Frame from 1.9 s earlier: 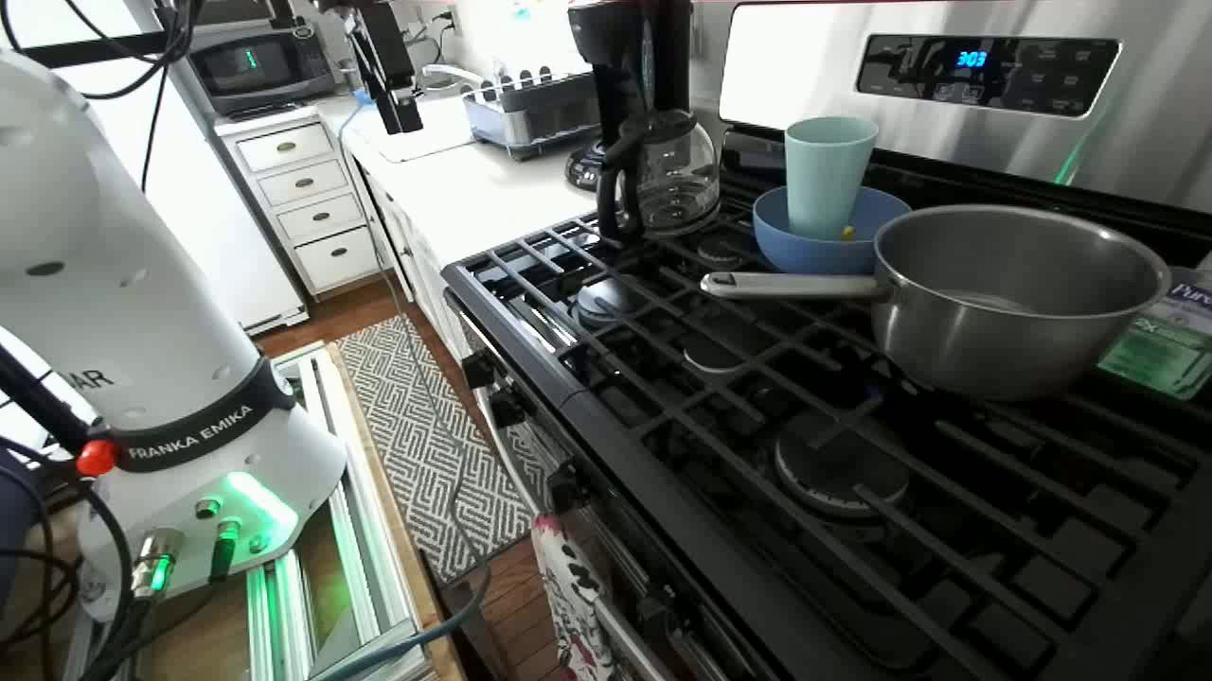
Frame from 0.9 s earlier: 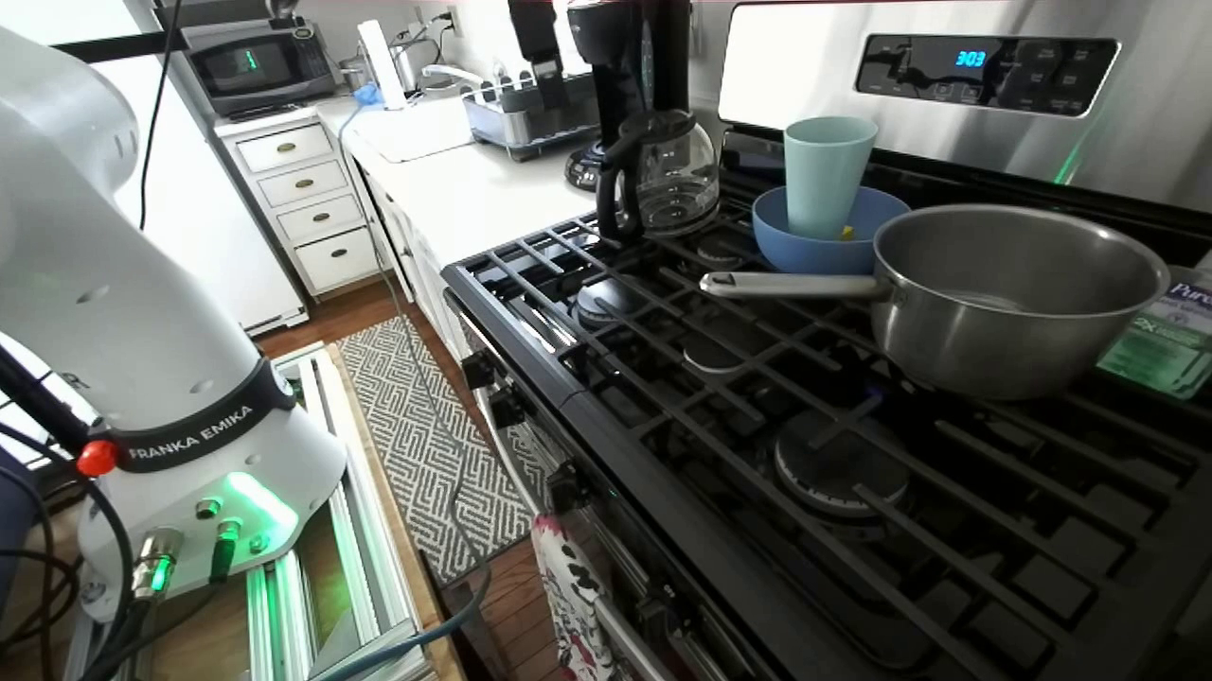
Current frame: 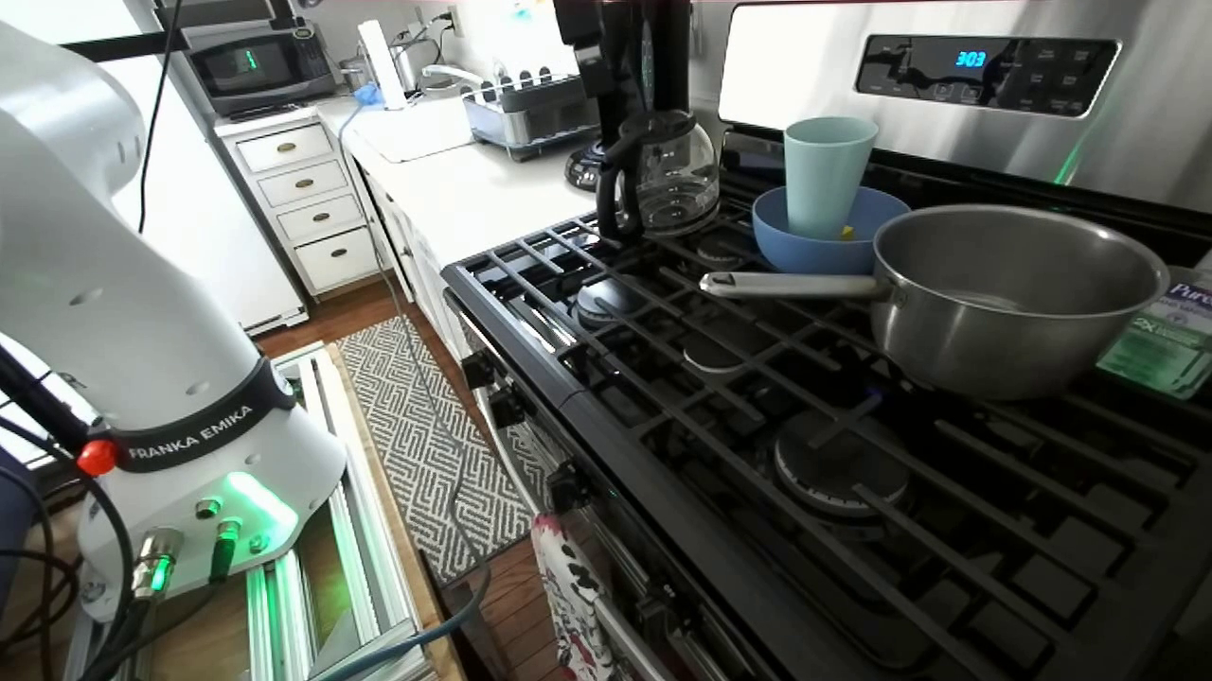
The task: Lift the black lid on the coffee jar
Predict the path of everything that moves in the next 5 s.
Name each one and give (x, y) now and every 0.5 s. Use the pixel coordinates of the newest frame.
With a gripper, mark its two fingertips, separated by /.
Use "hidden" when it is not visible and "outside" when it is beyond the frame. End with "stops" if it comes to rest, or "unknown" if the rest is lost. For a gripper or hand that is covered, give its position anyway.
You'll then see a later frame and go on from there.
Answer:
gripper: (603, 92)/(605, 54) (658, 39)/outside (651, 26)/outside (651, 27)/outside (650, 28)/outside (671, 20)/(650, 2) (665, 28)/(641, 13) (658, 24)/(634, 10) (638, 25)/(610, 14) (665, 62)/(634, 51) (675, 80)/(642, 67)

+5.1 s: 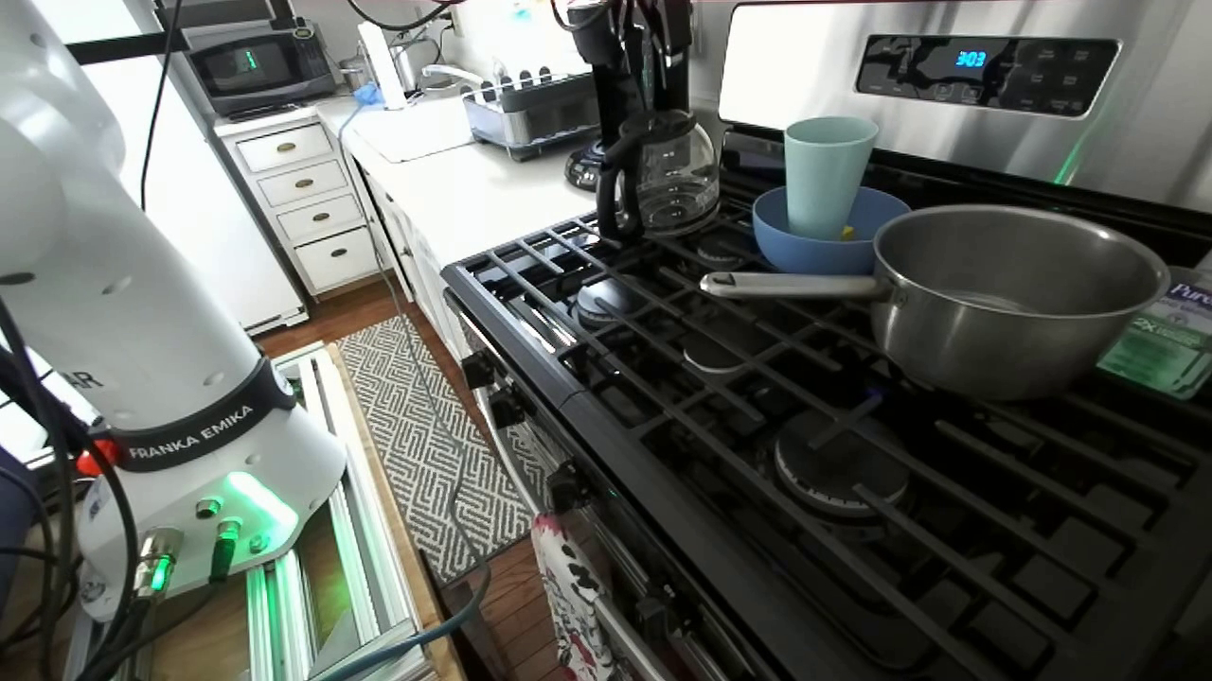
gripper: (673, 85)/(640, 72) (674, 126)/(642, 108) (673, 124)/(656, 114) (665, 123)/(649, 114) (666, 127)/(648, 117) (669, 117)/(659, 114) (663, 82)/(662, 82) (672, 90)/(651, 87) (673, 90)/(636, 86) (688, 85)/(665, 72) (685, 94)/(671, 79)

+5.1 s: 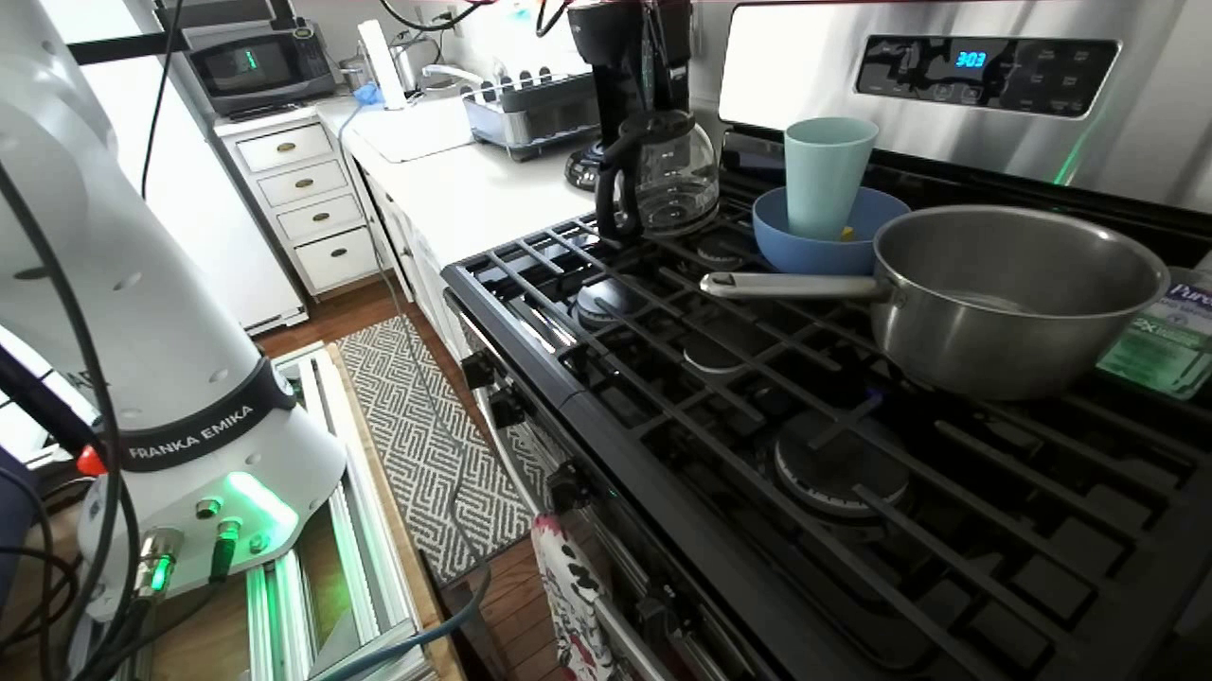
black coffee jar lid: (655, 127) (655, 127) (655, 127) (655, 127) (656, 127) (657, 127) (647, 124) (648, 104) (646, 92) (634, 87) (621, 83)
gripper: (681, 98)/(669, 83) (665, 103)/(665, 89) (661, 118)/(680, 104) (647, 126)/(684, 115) (643, 120)/(687, 112) (645, 122)/(689, 114) (634, 112)/(678, 110) (620, 103)/(661, 111) (612, 91)/(655, 103) (590, 75)/(637, 90) (591, 103)/(620, 112)

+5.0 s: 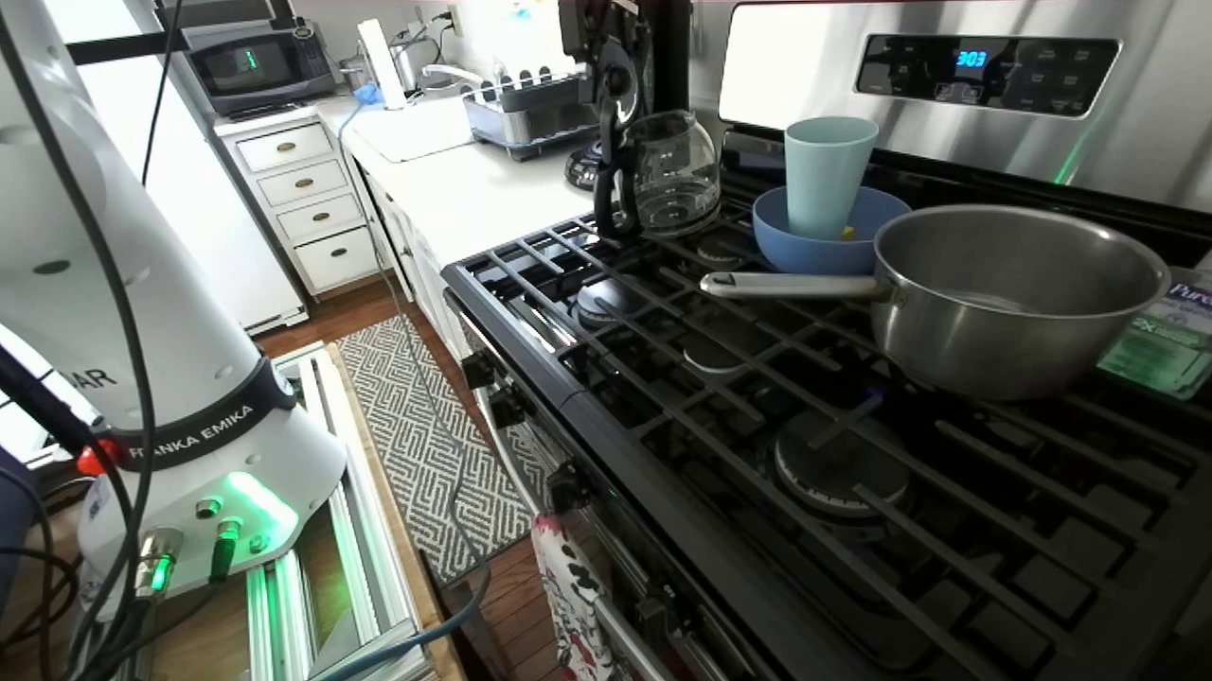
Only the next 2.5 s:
black coffee jar lid: (621, 83) (614, 82) (608, 79) (606, 78) (598, 78) (565, 88)
gripper: (591, 103)/(620, 112) (609, 106)/(616, 107) (609, 96)/(615, 97) (603, 92)/(618, 95) (575, 83)/(618, 93) (538, 71)/(596, 86)

